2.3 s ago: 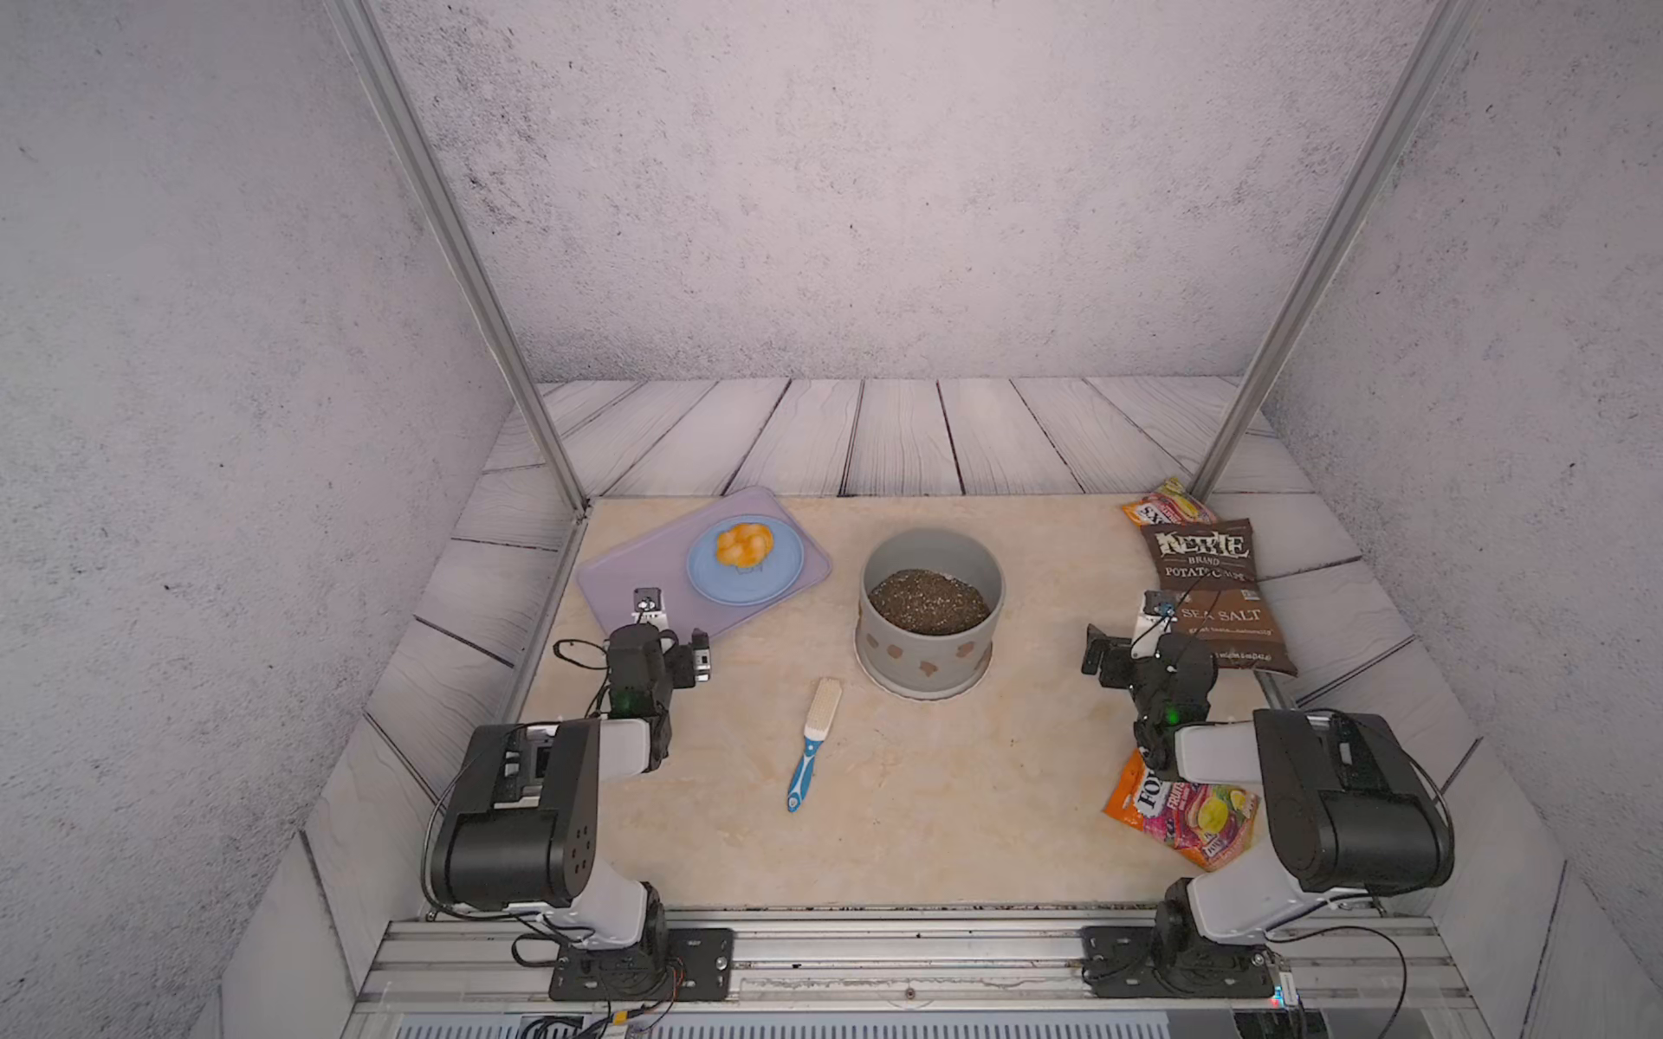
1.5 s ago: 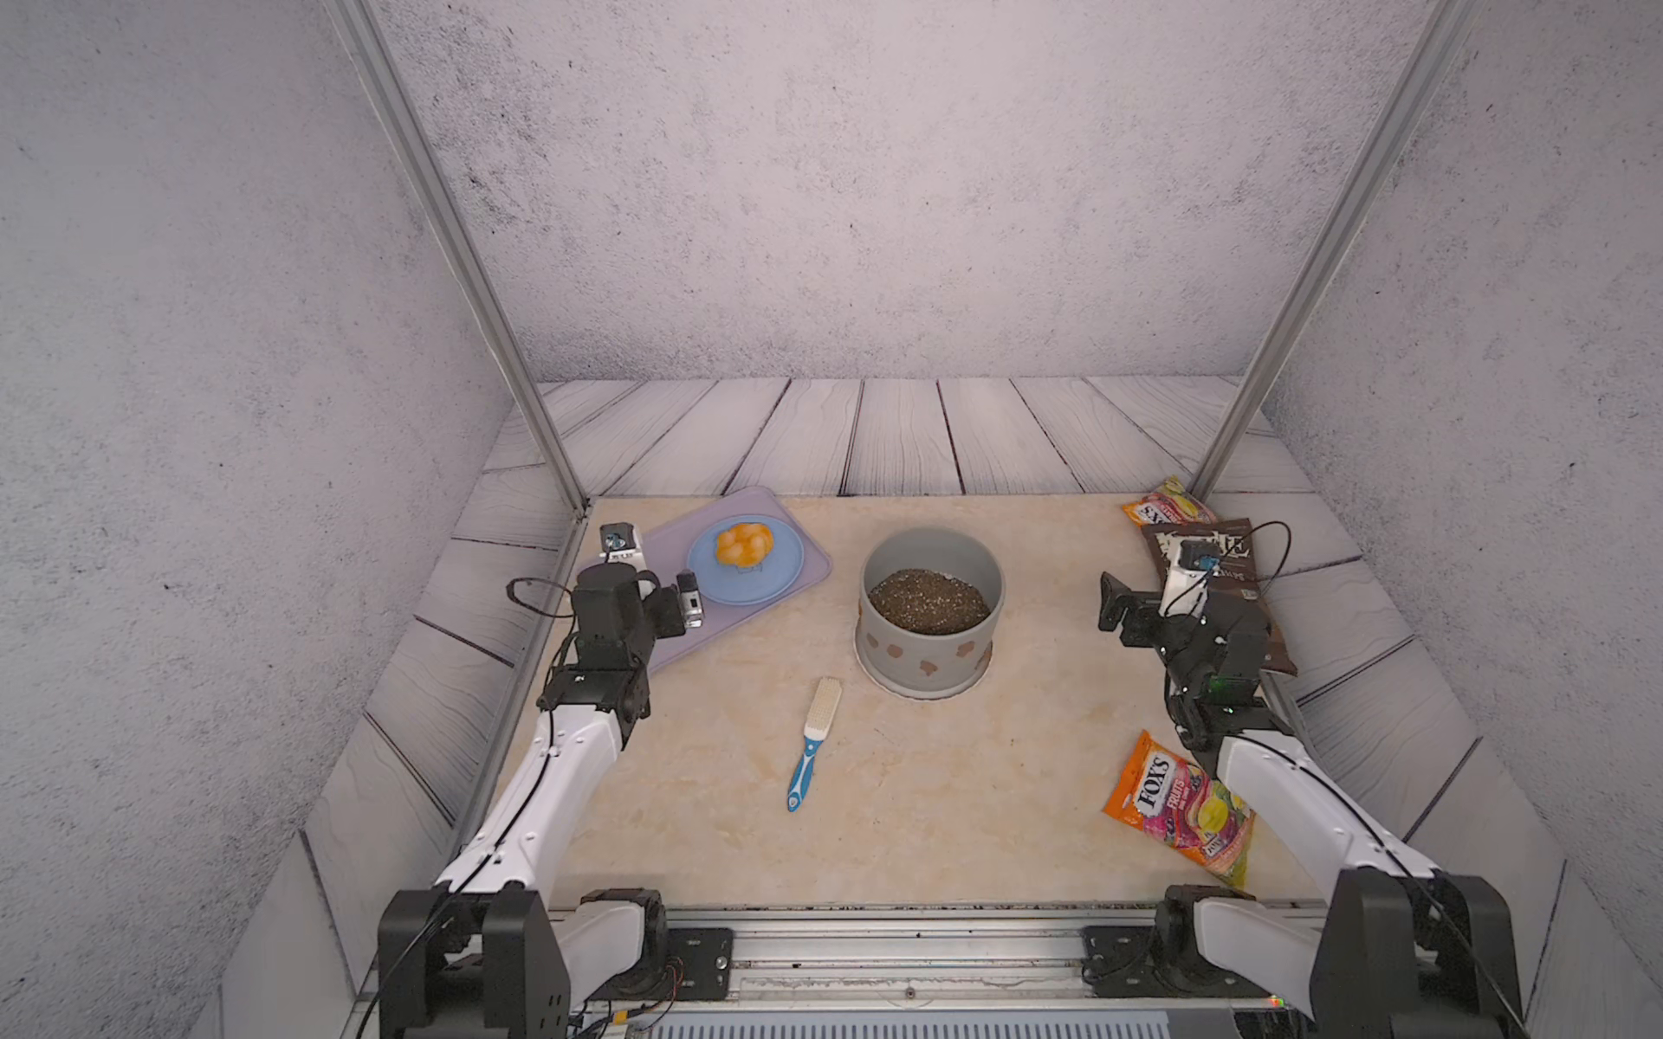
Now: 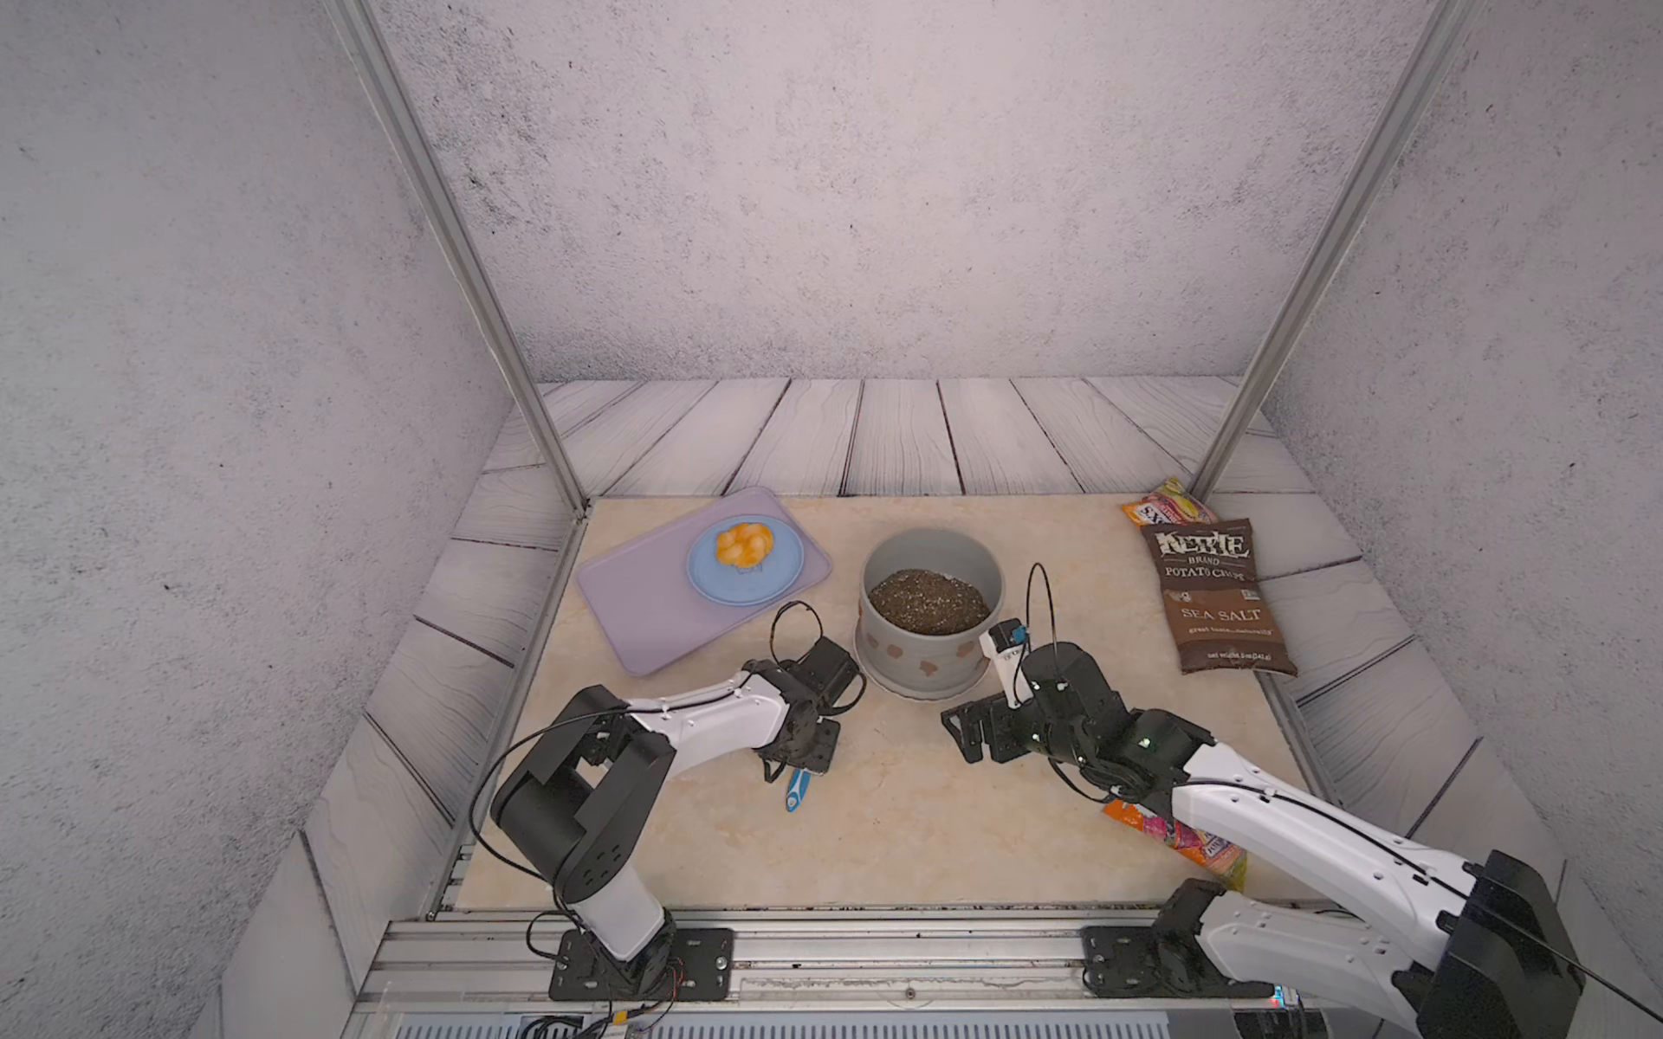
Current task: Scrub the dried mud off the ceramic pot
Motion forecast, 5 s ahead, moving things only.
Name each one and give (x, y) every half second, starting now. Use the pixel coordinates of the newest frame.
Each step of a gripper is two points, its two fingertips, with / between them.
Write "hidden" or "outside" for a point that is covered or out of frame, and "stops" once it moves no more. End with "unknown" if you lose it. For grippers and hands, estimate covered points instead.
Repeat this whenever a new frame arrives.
blue and white scrub brush: (813, 743) (809, 714) (804, 685) (803, 626) (835, 590) (860, 562) (865, 567) (883, 571) (891, 579) (881, 577) (872, 574)
robot's left gripper: (789, 749)/(817, 758) (804, 751)/(816, 754) (794, 749)/(806, 751) (789, 629)/(802, 625) (828, 580)/(840, 573) (863, 574)/(875, 568) (860, 584)/(881, 569) (804, 569)/(857, 524) (814, 579)/(861, 535) (835, 586)/(863, 549) (846, 577)/(858, 556)
robot's right gripper: (944, 717)/(1002, 697) (941, 715)/(998, 696) (934, 703)/(990, 687) (907, 642)/(957, 637) (865, 623)/(901, 615) (857, 611)/(875, 606) (869, 607)/(873, 605) (903, 607)/(909, 602) (922, 595)/(926, 588) stops

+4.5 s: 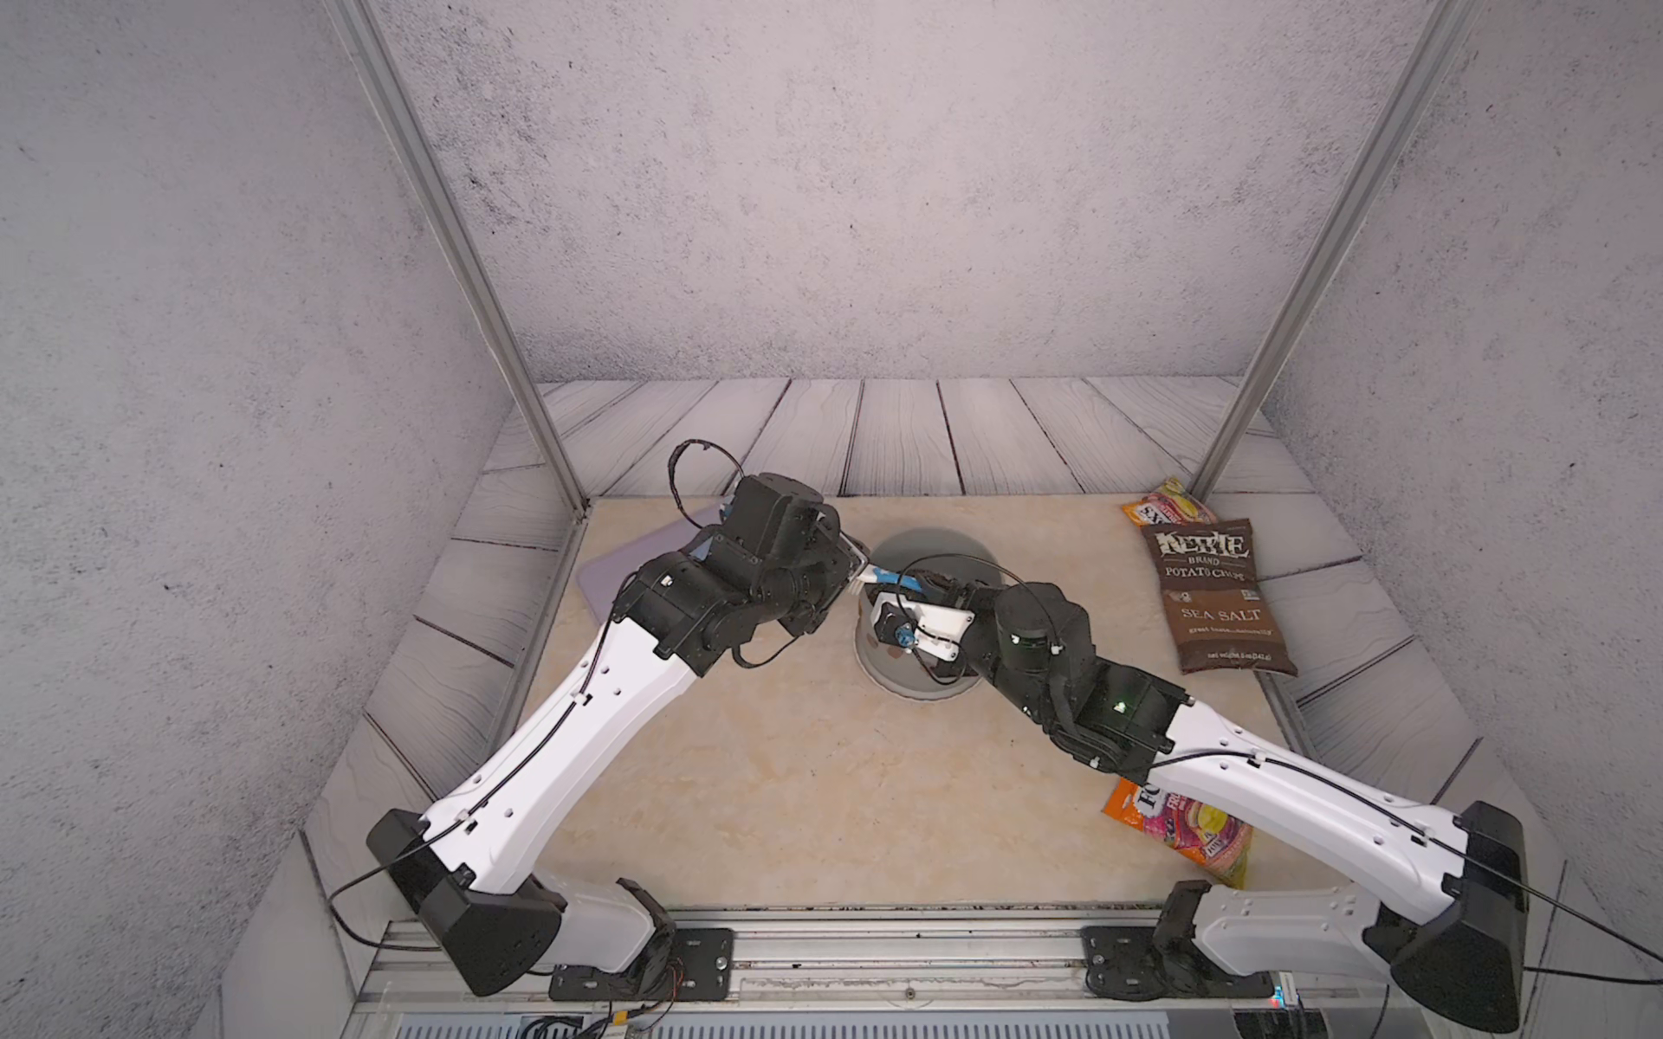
blue and white scrub brush: (881, 577) (872, 574) (859, 561) (860, 529) (870, 506) (878, 505) (882, 504) (910, 524) (957, 598) (972, 650) (963, 669)
robot's left gripper: (835, 586)/(863, 549) (846, 577)/(858, 556) (816, 555)/(829, 537) (828, 518)/(839, 508) (842, 484)/(849, 477) (858, 484)/(863, 479) (862, 483)/(867, 477) (865, 498)/(873, 489) (815, 541)/(857, 514) (824, 583)/(869, 555) (845, 619)/(880, 600)
robot's right gripper: (916, 589)/(919, 582) (910, 592)/(913, 585) (890, 628)/(933, 567) (916, 561)/(961, 537) (916, 522)/(925, 532) (899, 524)/(899, 531) (903, 518)/(902, 520) (921, 530)/(922, 531) (979, 602)/(983, 598) (992, 686)/(996, 681) (976, 687)/(980, 681)

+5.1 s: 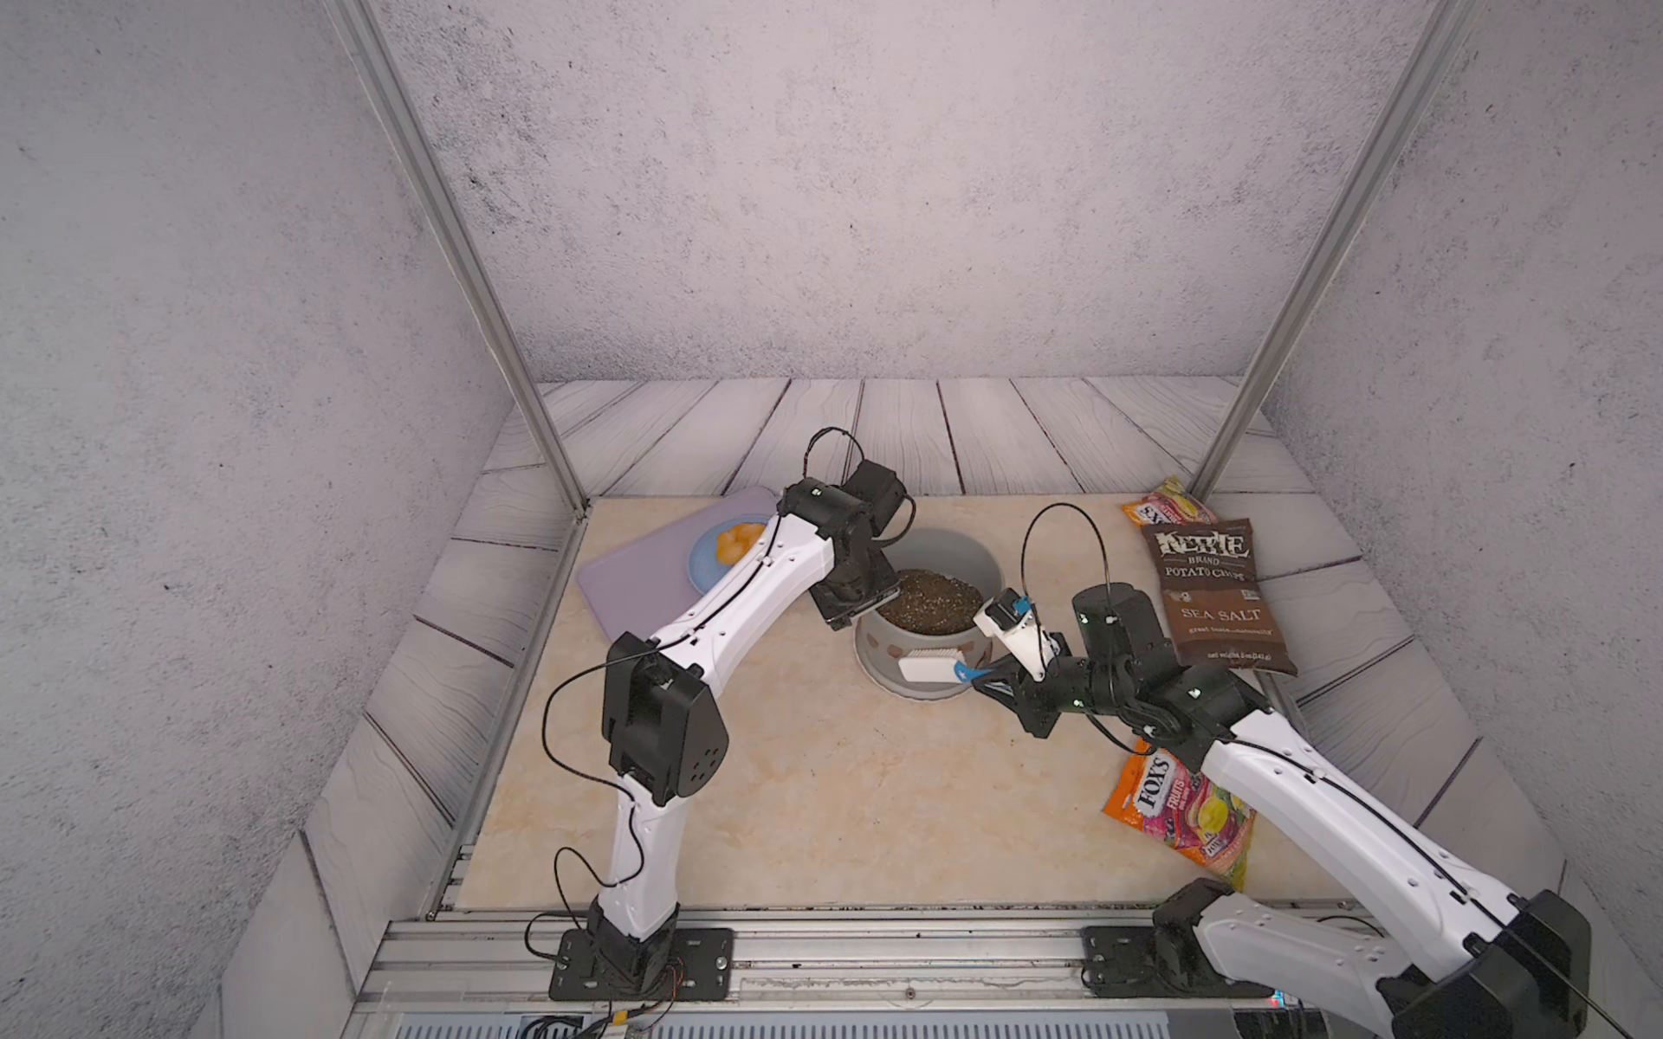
blue and white scrub brush: (961, 673) (948, 656) (934, 653) (927, 663) (927, 670) (929, 674) (932, 679) (936, 690) (942, 706) (937, 684) (940, 688)
robot's left gripper: (850, 621)/(881, 605) (867, 621)/(878, 614) (871, 620)/(878, 615) (871, 620)/(877, 615) (869, 620)/(876, 616) (867, 619)/(873, 615) (861, 619)/(868, 616) (860, 618)/(866, 615) (852, 615)/(859, 613) (842, 611)/(849, 610) (839, 606)/(846, 606)
robot's right gripper: (974, 684)/(978, 679) (964, 667)/(968, 661) (948, 664)/(952, 658) (935, 674)/(939, 669) (943, 685)/(948, 679) (963, 720)/(967, 714) (945, 684)/(949, 678) (947, 699)/(951, 693) (961, 722)/(964, 716) (953, 688)/(956, 682) (957, 698)/(960, 692)

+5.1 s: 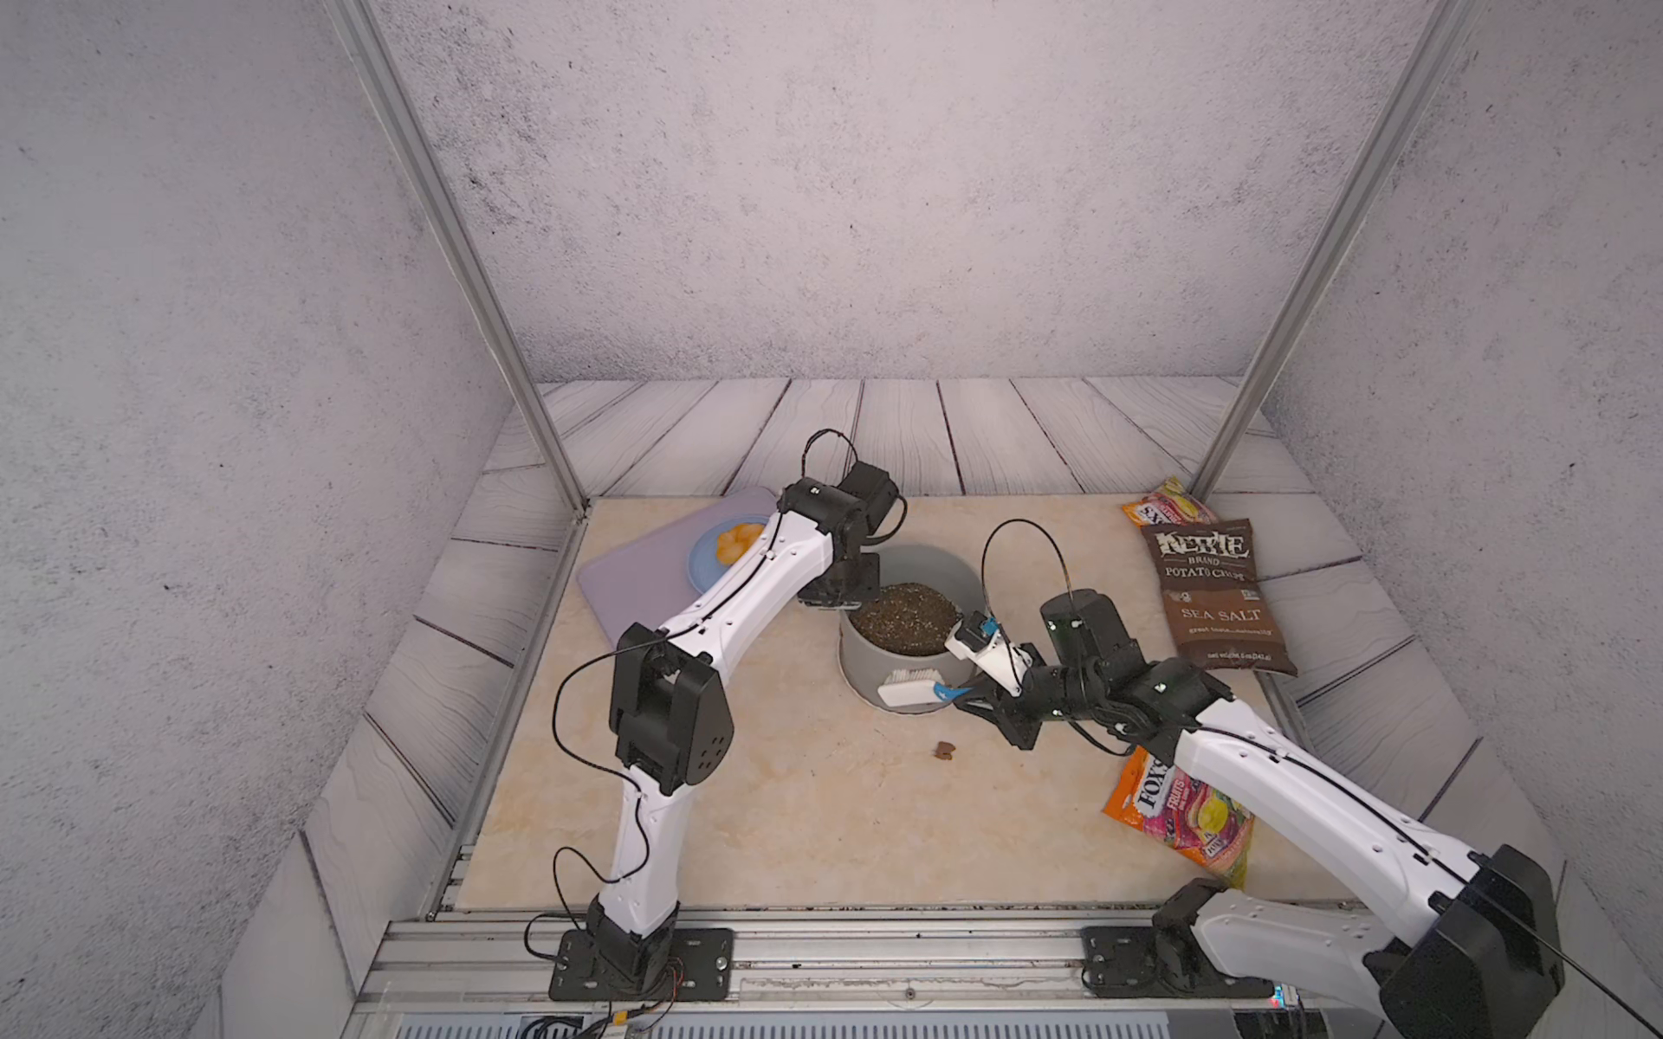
blue and white scrub brush: (941, 691) (948, 720) (917, 691) (915, 696) (928, 725) (917, 746) (917, 736) stops
robot's left gripper: (840, 605)/(846, 605) (839, 605)/(845, 605) (837, 605)/(844, 606) (837, 605)/(844, 606) (839, 604)/(845, 606) (844, 600)/(850, 603) (831, 593)/(853, 605) (816, 606)/(859, 604) (831, 668)/(860, 652) (850, 677)/(861, 670) (852, 678)/(858, 674)
robot's right gripper: (958, 701)/(961, 695) (961, 734)/(964, 728) (934, 703)/(937, 696) (931, 704)/(934, 698) (939, 743)/(942, 737) (933, 752)/(935, 744) (935, 746)/(938, 739) stops

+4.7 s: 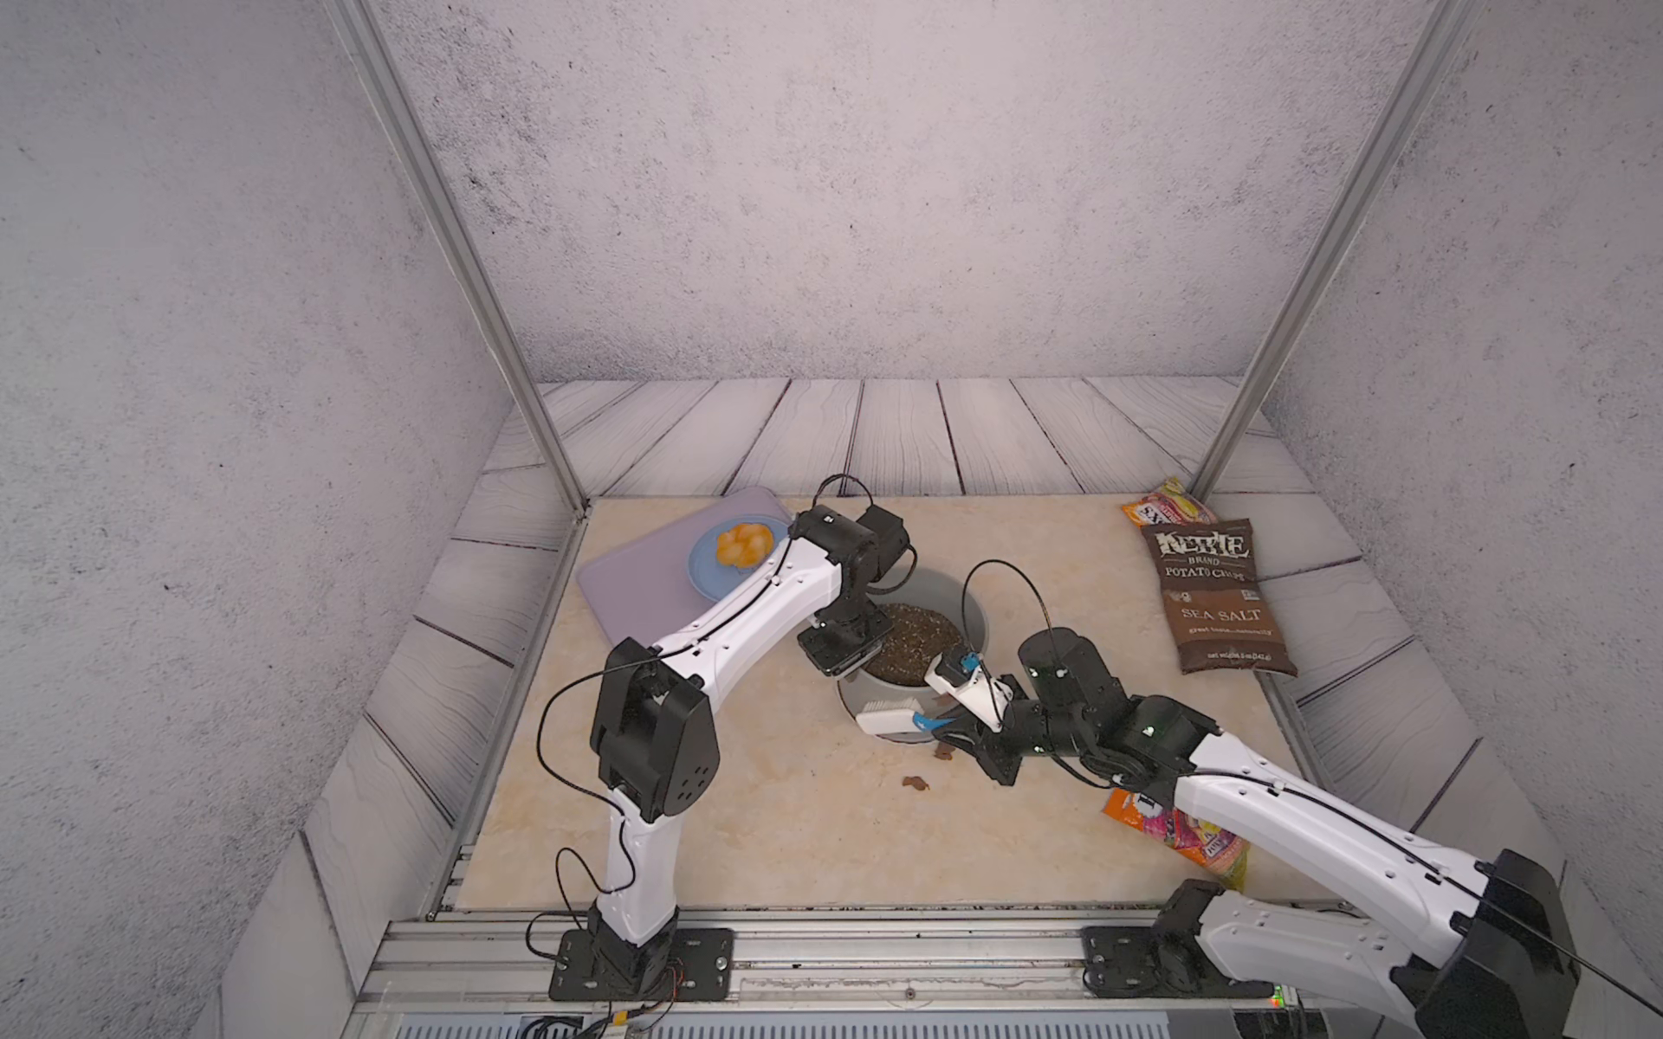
blue and white scrub brush: (920, 722) (926, 734) (933, 745) (926, 734) (919, 722) (933, 723) (934, 748) (918, 725) (921, 718) (941, 751) (925, 735)
robot's left gripper: (852, 678)/(859, 674) (851, 678)/(857, 673) (849, 675)/(856, 671) (846, 674)/(854, 670) (836, 668)/(843, 666) (827, 653)/(834, 651) (824, 648)/(831, 647) (822, 644)/(829, 643) stops
robot's right gripper: (936, 731)/(939, 724) (937, 742)/(940, 736) (945, 754)/(948, 747) (951, 784)/(954, 776) (933, 734)/(936, 727) (959, 727)/(962, 720) (964, 763)/(966, 756) (939, 718)/(942, 711) (942, 719)/(945, 712) (955, 763)/(958, 756) (939, 744)/(942, 737)

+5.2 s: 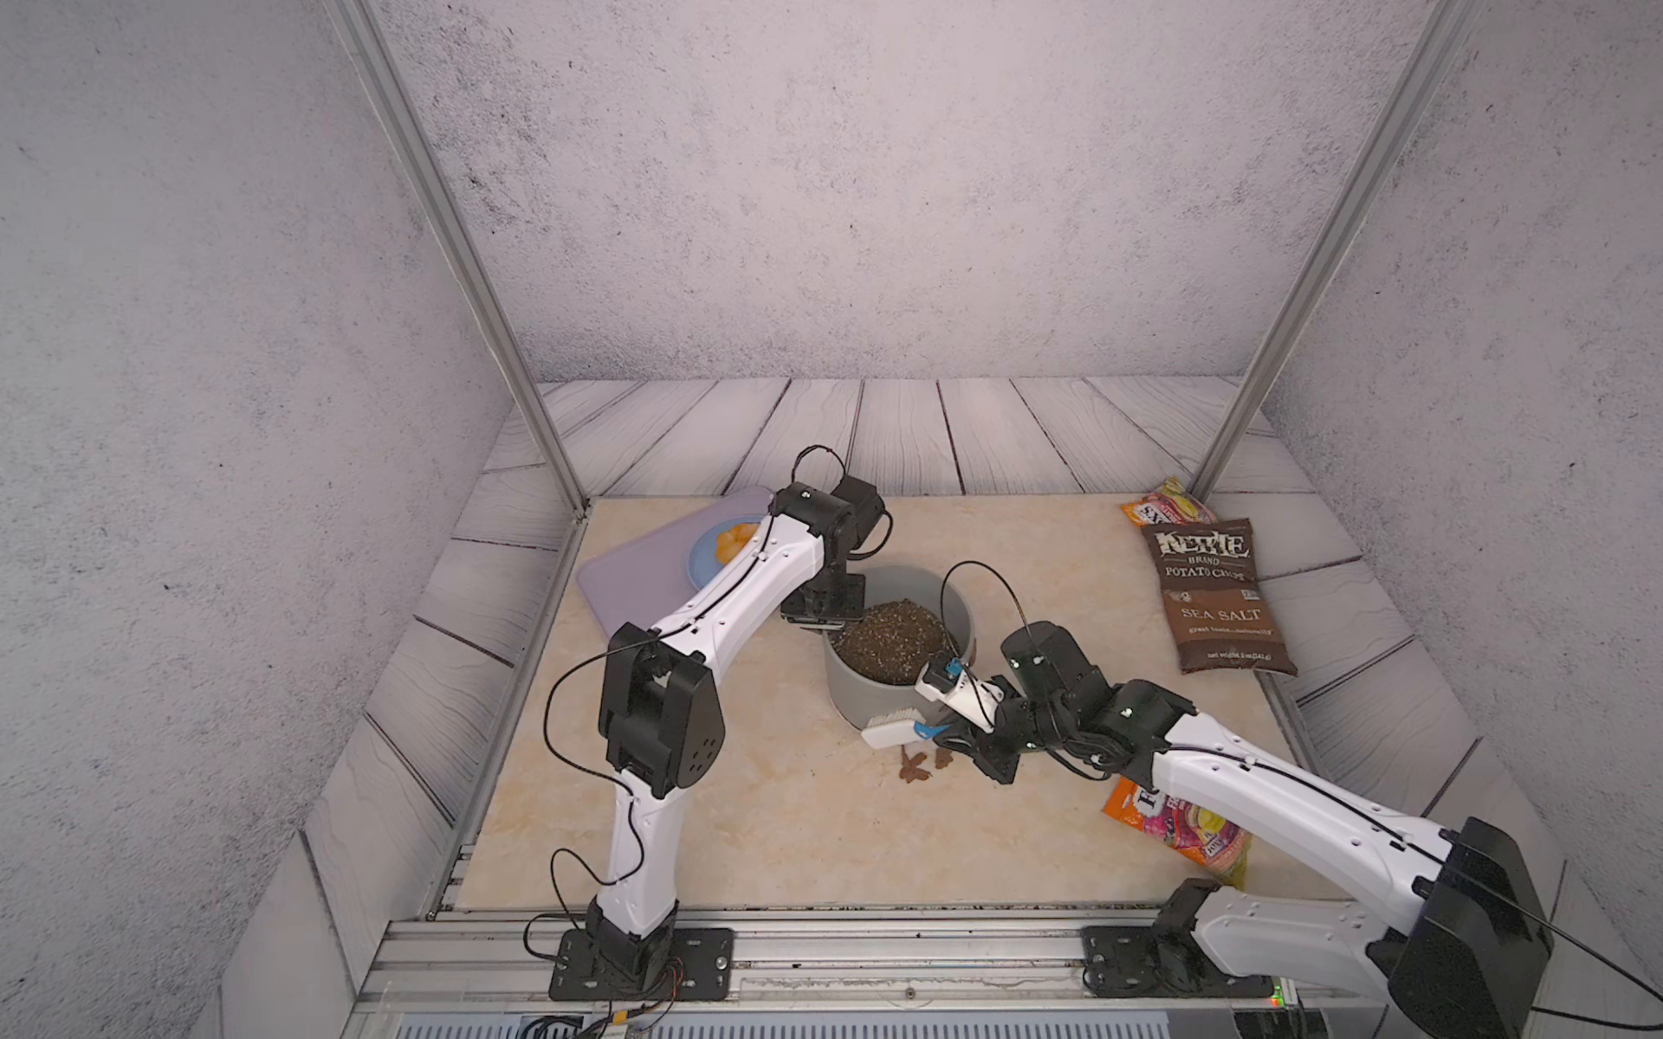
blue and white scrub brush: (922, 730) (938, 740) (940, 771) (928, 746) (929, 738) (932, 739) (938, 741) (972, 748) (961, 764) (946, 733) (942, 732)
robot's left gripper: (824, 631)/(831, 632) (826, 626)/(833, 627) (829, 624)/(836, 625) (830, 619)/(837, 621) (838, 605)/(844, 608) (844, 602)/(849, 606) (845, 602)/(850, 606) (846, 602)/(851, 606) (840, 599)/(850, 607) (820, 595)/(853, 611) (813, 624)/(855, 618)
robot's right gripper: (938, 738)/(941, 731) (954, 749)/(957, 742) (960, 780)/(963, 773) (947, 757)/(949, 749) (948, 749)/(950, 742) (940, 738)/(943, 730) (959, 748)/(961, 741) (983, 759)/(986, 753) (982, 773)/(984, 765) (965, 744)/(967, 737) (962, 741)/(964, 734)

